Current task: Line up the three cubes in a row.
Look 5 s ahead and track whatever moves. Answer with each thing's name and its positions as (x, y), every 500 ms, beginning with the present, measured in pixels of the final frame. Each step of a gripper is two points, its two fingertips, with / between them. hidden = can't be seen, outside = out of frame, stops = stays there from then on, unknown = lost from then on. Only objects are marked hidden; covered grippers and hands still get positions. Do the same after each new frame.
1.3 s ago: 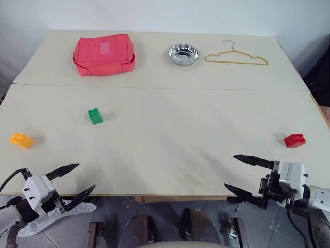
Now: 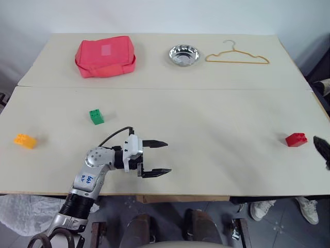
red toy block: (296, 140) (299, 142) (298, 142) (256, 134) (200, 127) (198, 133) (198, 136) (200, 136) stops
green toy block: (96, 117) (100, 116) (100, 116) (99, 116) (96, 116) (96, 116) (97, 115) (99, 115) (100, 114) (108, 113) (120, 111)
yellow toy block: (25, 141) (29, 138) (29, 138) (27, 139) (24, 140) (23, 141) (24, 139) (26, 137) (28, 136) (30, 135) (31, 135)
left gripper: (168, 145)/(172, 170) (169, 146)/(172, 171) (167, 146)/(172, 171) (157, 145)/(164, 170) (144, 146)/(152, 169) (142, 147)/(151, 170) (105, 149)/(121, 165) (75, 145)/(96, 153) (88, 120)/(104, 120) (101, 110)/(114, 110) (114, 109)/(125, 114)
right gripper: (327, 121)/(314, 136) (317, 125)/(308, 135) (302, 133)/(296, 138) (255, 128)/(251, 134) (199, 119)/(196, 131) (195, 126)/(196, 143) (211, 122)/(207, 144) (224, 121)/(215, 143) (215, 122)/(206, 145) (214, 125)/(204, 148) (217, 129)/(207, 152)

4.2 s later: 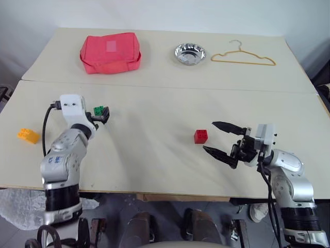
green toy block: (101, 114) (113, 112) (125, 110) (146, 122) (163, 131) (166, 134) (171, 135) (170, 135) stops
yellow toy block: (29, 136) (30, 135) (31, 134) (30, 134) (29, 134) (21, 139) (29, 133) (29, 133) (24, 136) (24, 137) (95, 129)
left gripper: (93, 110)/(107, 107) (106, 109)/(119, 111) (120, 108)/(130, 116) (142, 118)/(148, 130) (161, 125)/(162, 139) (145, 114)/(148, 138) (1, 163)/(34, 159) (0, 158)/(30, 151) (9, 135)/(34, 135) (14, 133)/(33, 133) (94, 122)/(101, 133)
right gripper: (212, 123)/(203, 146) (215, 127)/(205, 150) (218, 131)/(208, 154) (225, 132)/(214, 156) (223, 133)/(211, 156) (213, 130)/(204, 154) (191, 130)/(189, 161) (190, 132)/(189, 161) (190, 133)/(188, 161) (192, 132)/(188, 159) (208, 130)/(202, 156)

